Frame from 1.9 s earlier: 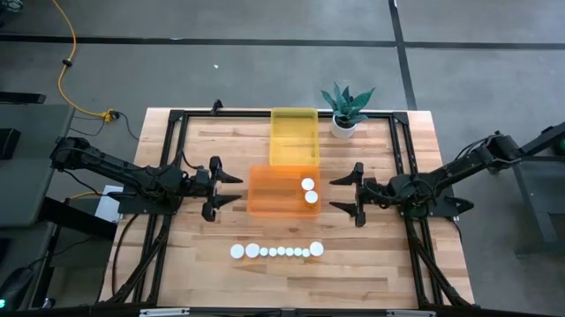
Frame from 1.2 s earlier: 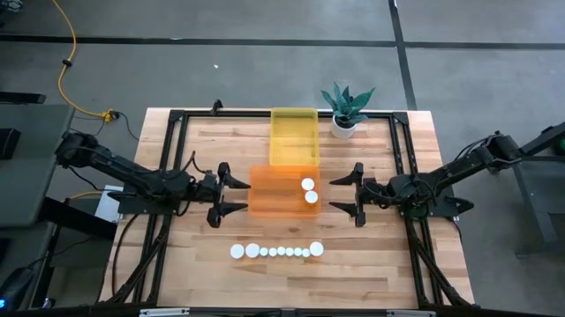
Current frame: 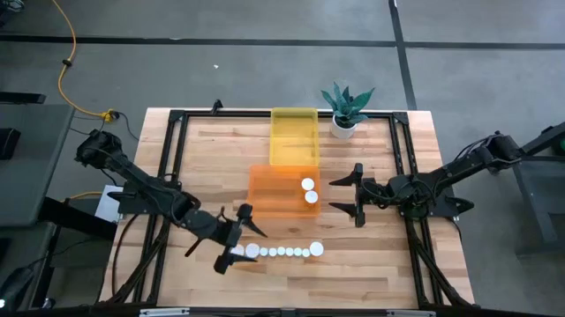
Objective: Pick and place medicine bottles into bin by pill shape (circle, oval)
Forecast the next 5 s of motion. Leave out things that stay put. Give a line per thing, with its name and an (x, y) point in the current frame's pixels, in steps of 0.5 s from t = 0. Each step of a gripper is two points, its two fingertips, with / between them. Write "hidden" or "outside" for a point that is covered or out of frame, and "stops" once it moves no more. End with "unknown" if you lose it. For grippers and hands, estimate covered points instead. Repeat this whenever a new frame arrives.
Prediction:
large white-capped medicine bottle: (237, 252) (237, 252) (237, 252) (237, 252) (237, 252) (237, 251) (242, 243) (254, 222) (266, 201) (287, 192) (292, 191)
robot's left gripper: (267, 238)/(258, 261) (257, 248)/(247, 270) (243, 240)/(241, 261) (241, 243)/(238, 264) (241, 242)/(239, 262) (240, 240)/(237, 259) (240, 242)/(238, 255) (234, 234)/(232, 246) (263, 191)/(263, 205) (292, 186)/(292, 197) (294, 184)/(294, 195)

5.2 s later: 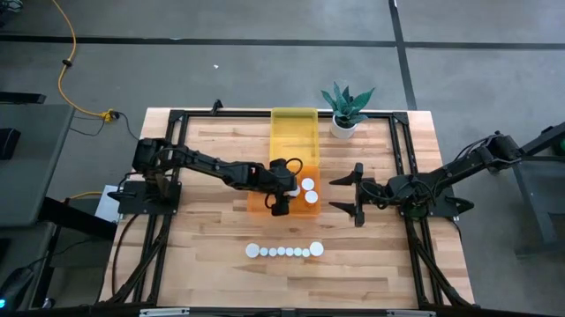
robot's left gripper: (293, 184)/(294, 195) (293, 184)/(293, 195) (293, 181)/(294, 196) (280, 167)/(282, 184) (257, 181)/(258, 199) (249, 178)/(250, 197) stops
robot's right gripper: (328, 202)/(329, 183) (328, 202)/(329, 183) (328, 202)/(329, 183) (328, 202)/(329, 184) (328, 202)/(329, 184) (328, 202)/(329, 183) (327, 221)/(324, 203) (318, 257)/(317, 238) stops

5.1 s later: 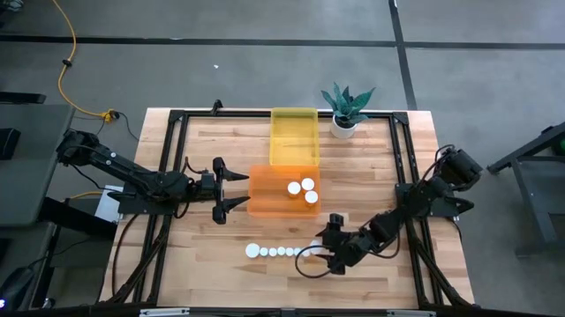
large white-capped medicine bottle: (316, 247) (316, 244) (315, 241) (315, 240) (315, 240) (308, 235) (299, 209) (298, 202) stops
robot's right gripper: (316, 254)/(316, 237) (313, 251)/(314, 234) (312, 247)/(313, 229) (314, 247)/(315, 230) (314, 246)/(315, 231) (306, 247)/(306, 235) (295, 211)/(297, 200) (296, 209)/(298, 198) (296, 209)/(299, 198) (299, 208)/(302, 190) (316, 197)/(317, 178)

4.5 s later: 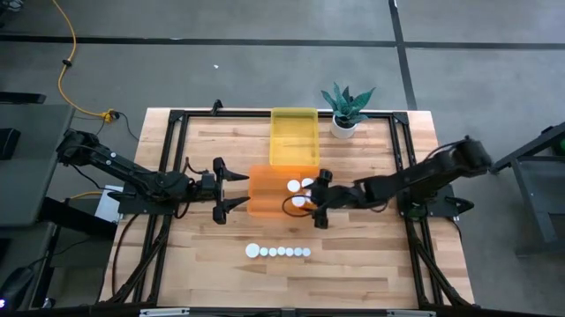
robot's left gripper: (250, 178)/(251, 197) (250, 178)/(250, 197) (250, 178)/(251, 197) (249, 178)/(250, 197) (254, 189)/(253, 209) (252, 229)/(247, 248) (250, 243)/(246, 261) (253, 242)/(250, 260) stops
robot's right gripper: (300, 207)/(302, 189) (317, 196)/(318, 177) (307, 200)/(307, 180) stops

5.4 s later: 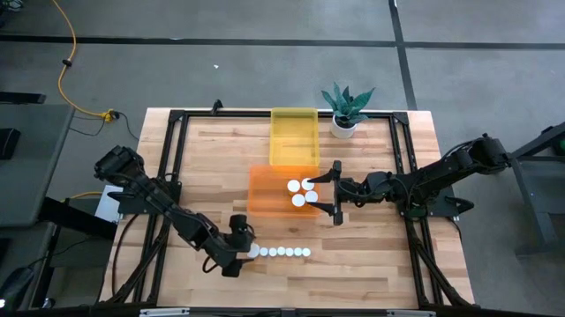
large white-capped medicine bottle: (252, 251) (252, 251) (252, 251) (254, 245) (262, 215) (270, 186) (275, 191) (279, 194) stops
robot's left gripper: (255, 239)/(253, 259) (258, 239)/(255, 260) (257, 242)/(253, 260) (256, 244)/(253, 257) (250, 217)/(249, 230) (273, 179)/(276, 191) (281, 186)/(284, 197) stops

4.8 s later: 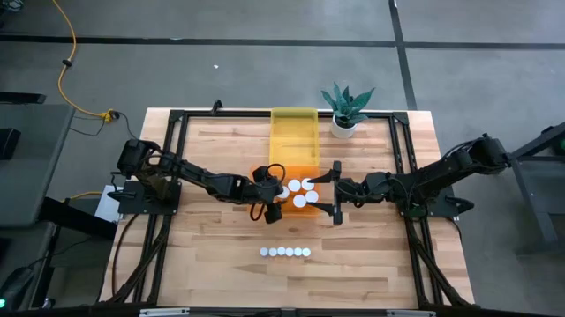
small white-capped medicine bottle: (306, 252) (306, 252) (306, 252) (306, 252) (306, 252) (306, 252) (306, 252) (306, 252) (307, 252) (309, 253) (311, 231)
robot's left gripper: (281, 185)/(286, 200) (270, 172)/(277, 189) (247, 185)/(246, 206) (248, 176)/(248, 195) stops
robot's right gripper: (306, 202)/(307, 182) (306, 203)/(307, 183) (307, 202)/(307, 183) (306, 202)/(307, 183) (308, 235)/(306, 215) (308, 257)/(308, 238) (305, 262)/(304, 243) (305, 262)/(304, 244) (305, 258)/(305, 247) (305, 255)/(305, 249) (313, 246)/(313, 239)

